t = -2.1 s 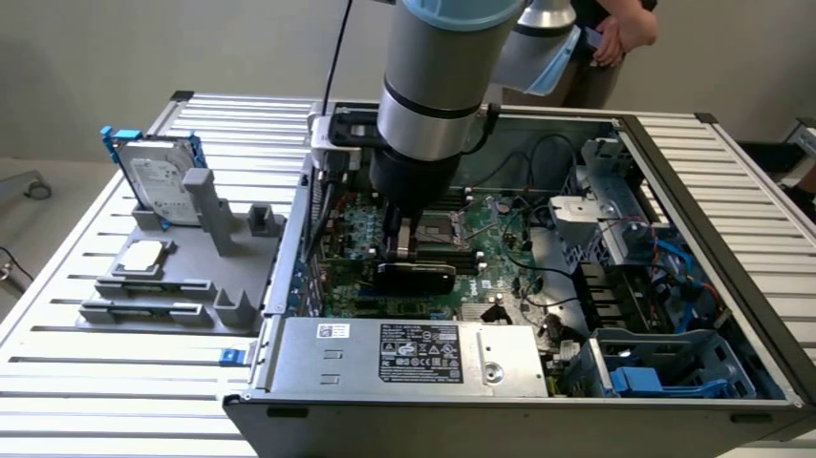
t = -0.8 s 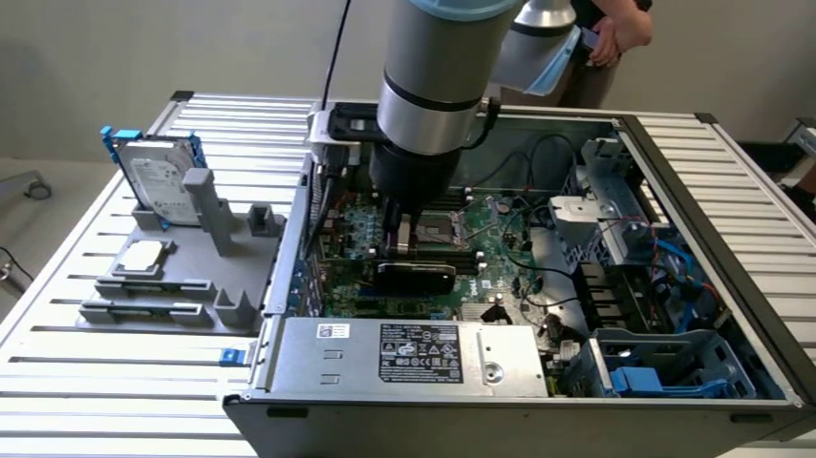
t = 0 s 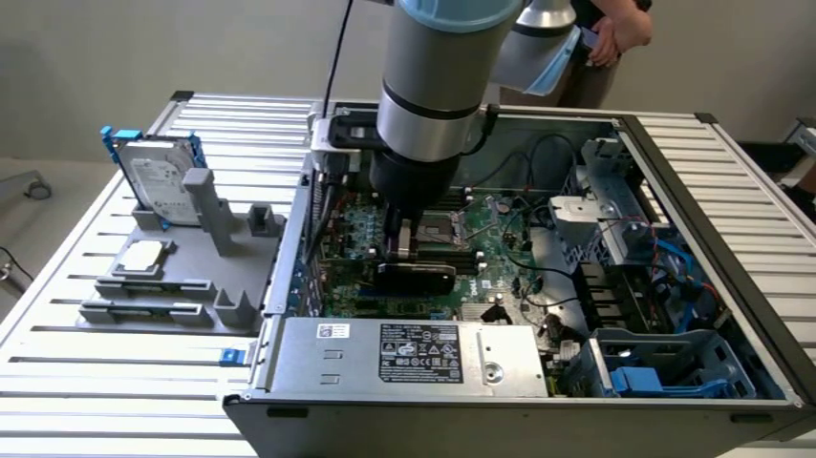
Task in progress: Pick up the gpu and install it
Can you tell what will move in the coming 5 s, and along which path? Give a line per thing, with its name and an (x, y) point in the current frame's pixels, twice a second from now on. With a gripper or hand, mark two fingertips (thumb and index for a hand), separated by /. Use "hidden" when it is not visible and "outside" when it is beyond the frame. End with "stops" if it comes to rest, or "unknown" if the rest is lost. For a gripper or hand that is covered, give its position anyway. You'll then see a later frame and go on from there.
gripper: (390, 259)/(390, 259) (390, 260)/(390, 261) (390, 260)/(390, 261) (390, 258)/(390, 259) (390, 253)/(390, 253) (389, 249)/(389, 249) (381, 244)/(381, 244) (368, 241)/(368, 242) (355, 241)/(355, 241) (344, 241)/(344, 241) (335, 242)/(335, 243)

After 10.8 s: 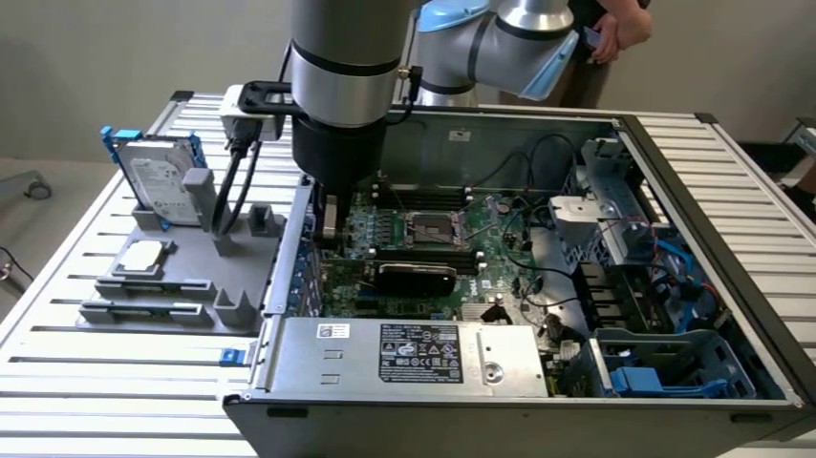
human hand: (595, 29)/(590, 60) (589, 30)/(585, 60) (583, 30)/(580, 60) (576, 30)/(574, 60) (575, 29)/(573, 60) (585, 29)/(580, 60) (592, 31)/(587, 62) (594, 32)/(589, 63) (587, 31)/(582, 62) (580, 31)/(575, 62) (576, 31)/(571, 61)

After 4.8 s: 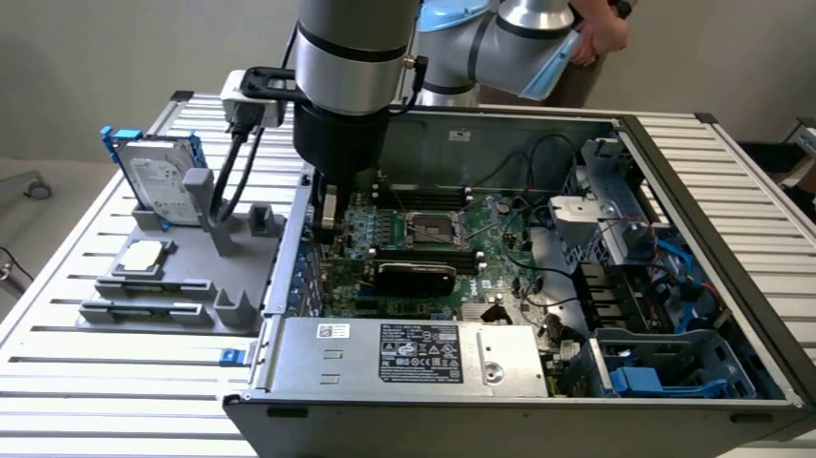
human hand: (576, 31)/(571, 61) (577, 31)/(572, 61) (586, 31)/(580, 61) (597, 31)/(592, 62) (605, 32)/(601, 64) (600, 32)/(594, 64) (596, 32)/(590, 65) (600, 31)/(594, 64) (604, 31)/(597, 63) (608, 30)/(601, 62) (612, 29)/(605, 61)

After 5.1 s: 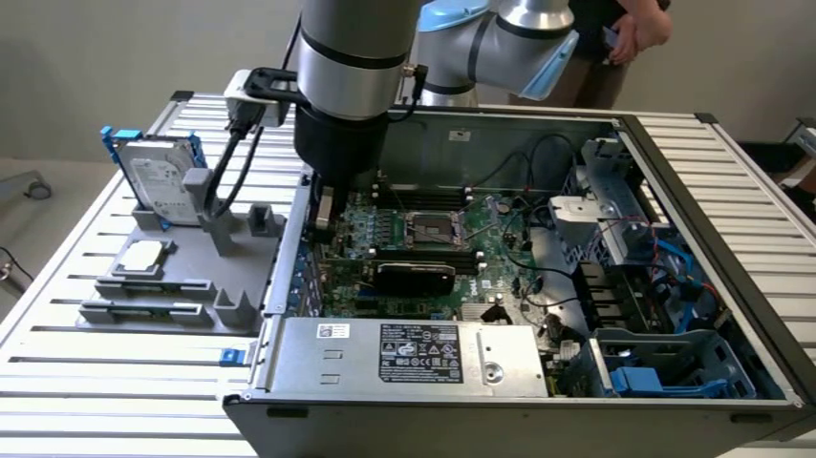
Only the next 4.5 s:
human hand: (613, 29)/(606, 61) (601, 26)/(594, 58) (595, 25)/(589, 56) (601, 26)/(596, 57) (607, 27)/(603, 58) (618, 28)/(613, 59) (635, 28)/(627, 59) (652, 29)/(641, 60) (669, 29)/(655, 61) (680, 29)/(663, 61)
gripper: (323, 239)/(323, 240) (325, 240)/(325, 240) (337, 240)/(336, 240) (348, 232)/(348, 232) (357, 226)/(357, 226) (369, 225)/(369, 226) (381, 224)/(381, 225) (388, 222)/(388, 223) (391, 218)/(391, 218) (394, 212)/(394, 212)

